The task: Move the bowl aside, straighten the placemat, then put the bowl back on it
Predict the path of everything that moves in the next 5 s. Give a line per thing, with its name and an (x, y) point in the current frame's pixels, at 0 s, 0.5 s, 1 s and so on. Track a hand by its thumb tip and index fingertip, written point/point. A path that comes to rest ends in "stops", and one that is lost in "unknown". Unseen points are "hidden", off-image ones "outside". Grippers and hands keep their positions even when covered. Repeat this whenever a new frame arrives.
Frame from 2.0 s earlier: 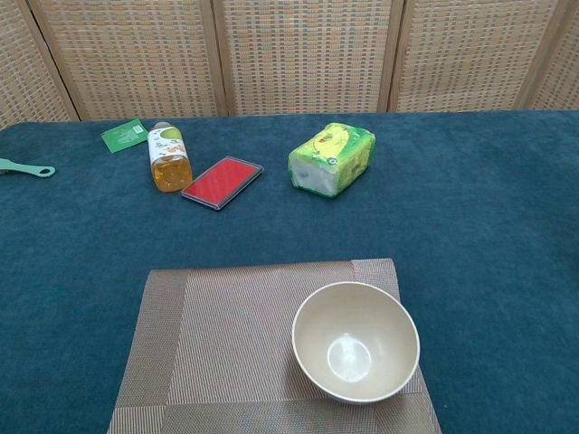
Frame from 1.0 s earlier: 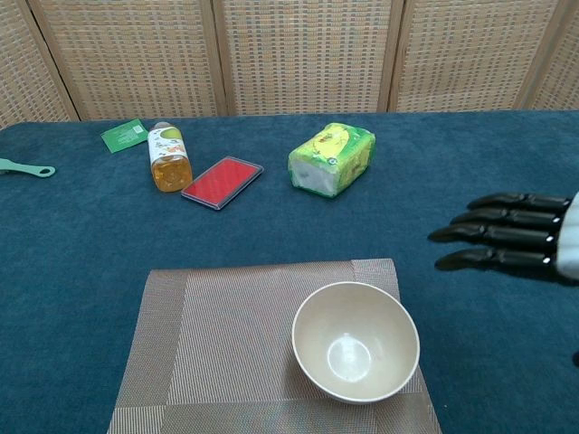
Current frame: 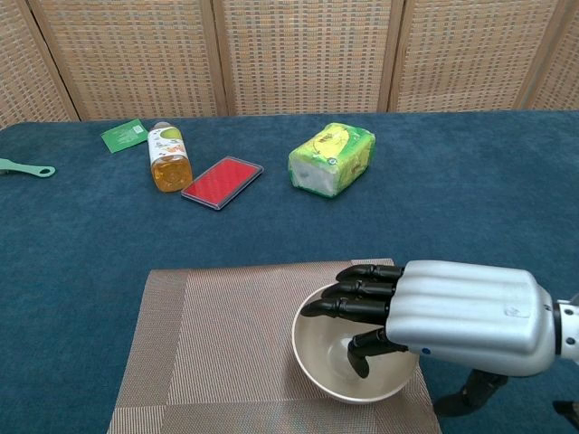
beige bowl: (356, 343) (344, 305) (416, 157) (491, 130) (512, 152) (521, 160) stops
left robot hand: outside outside outside outside outside outside outside (35, 368)/(105, 297) (43, 425)/(121, 378) (55, 432)/(141, 407) (87, 432)/(161, 409)
right robot hand: (436, 408)/(364, 375) (391, 354)/(390, 342) (440, 196)/(441, 183) (501, 154)/(503, 143) (521, 172)/(514, 151) (537, 179)/(495, 114) outside outside outside outside outside

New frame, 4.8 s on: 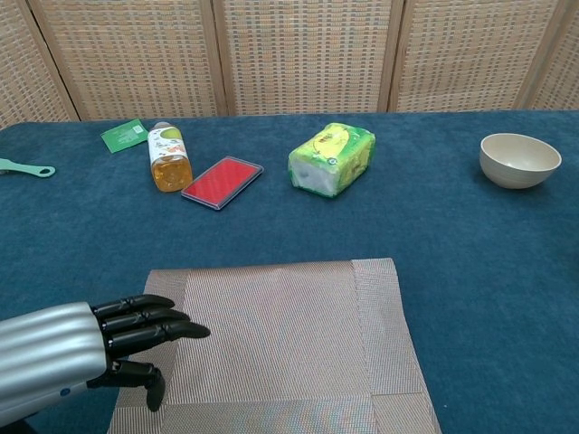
brown woven placemat: (273, 353) (277, 351) (281, 350) (286, 348) (288, 346) (291, 344) (293, 343) (294, 341) (293, 341) (288, 318) (280, 267)
left robot hand: (77, 432)/(154, 409) (102, 432)/(171, 410) (124, 432)/(184, 412) (137, 432)/(189, 416) (140, 432)/(188, 422) (153, 430)/(182, 422) (159, 424)/(172, 418) (166, 412)/(174, 412) (180, 365)/(188, 368) (179, 230)/(186, 227) (138, 128)/(144, 118)

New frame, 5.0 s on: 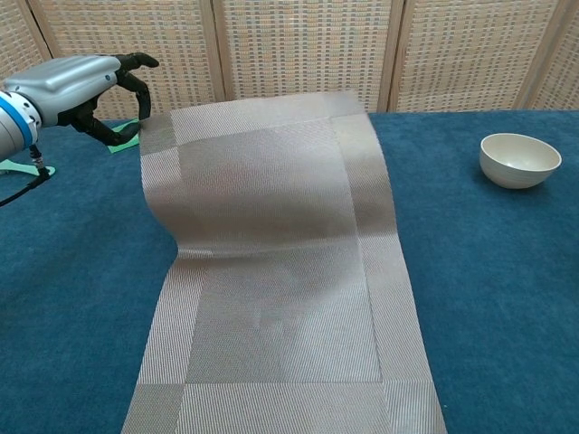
brown woven placemat: (280, 267) (276, 262) (278, 269) (278, 269) (278, 269) (278, 269) (278, 269) (276, 269) (268, 261) stops
left robot hand: (138, 128)/(144, 118) (125, 147)/(142, 87) (38, 129)/(16, 28) outside outside outside outside outside outside outside outside
right robot hand: outside outside (577, 240)/(536, 160) (515, 328)/(421, 242) (473, 359)/(378, 283) (445, 368)/(356, 300) (433, 369)/(348, 305) (425, 369)/(337, 304) (401, 340)/(334, 288) (404, 332)/(360, 300) (407, 325)/(388, 313)

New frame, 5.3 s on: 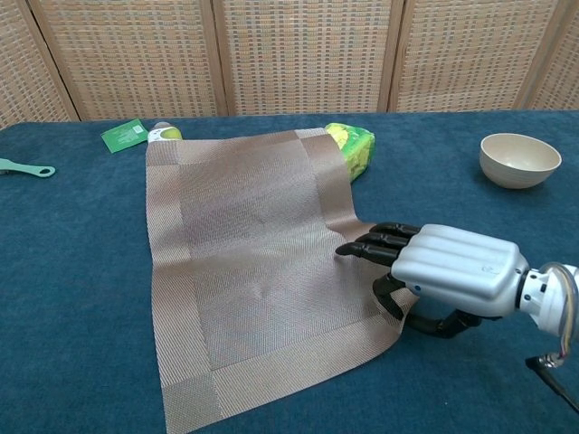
brown woven placemat: (268, 265) (266, 268) (339, 303) (385, 297) (388, 281) (383, 285) stops
left robot hand: outside outside outside outside outside outside outside (117, 237)/(190, 155) (171, 281)/(254, 219) (184, 292)/(264, 237) (185, 290)/(258, 241)
right robot hand: (404, 318)/(401, 317) (402, 324)/(397, 324) (527, 340)/(516, 341) (565, 261)/(552, 259) (532, 189)/(513, 188) (526, 133)/(463, 122) (555, 119)/(460, 49) outside outside outside outside

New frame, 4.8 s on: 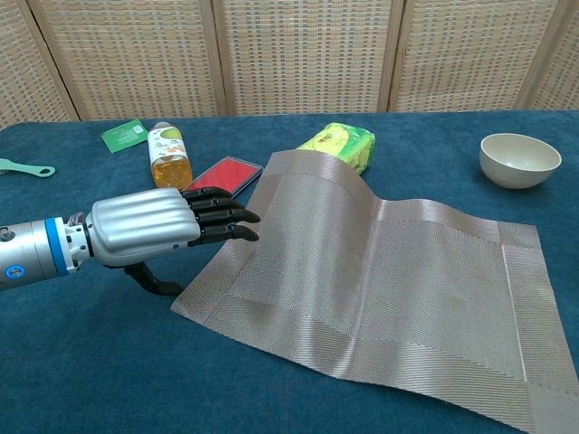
brown woven placemat: (383, 285) (385, 285) (388, 285) (391, 286) (394, 287) (396, 288) (398, 289) (397, 290) (370, 293) (308, 304) (275, 322)
left robot hand: (182, 290)/(257, 239) (192, 291)/(261, 247) (203, 289)/(262, 256) (213, 288)/(259, 268) (219, 294)/(254, 282) (224, 300)/(243, 300) (226, 300)/(236, 303) (221, 292)/(227, 297) (182, 278)/(189, 283) (107, 283)/(114, 289) (62, 338)/(68, 346)

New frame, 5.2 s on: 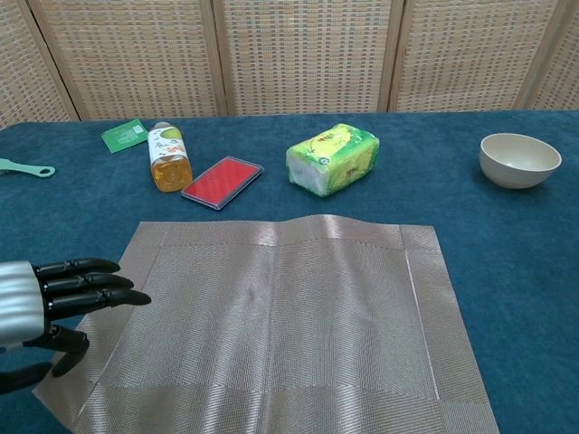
beige bowl: (519, 161) (519, 161) (519, 161) (519, 161) (519, 161) (519, 161) (516, 155) (496, 135) (414, 146) (291, 220) (242, 272)
left robot hand: (50, 365)/(56, 374) (47, 388)/(52, 398) (10, 349)/(132, 239) outside outside outside outside outside outside outside outside
right robot hand: outside outside outside outside (561, 199)/(530, 137) (537, 198)/(519, 159) (522, 184)/(520, 163) (502, 166)/(504, 149) (437, 178)/(436, 162) (340, 247)/(335, 235) (298, 294)/(291, 286)

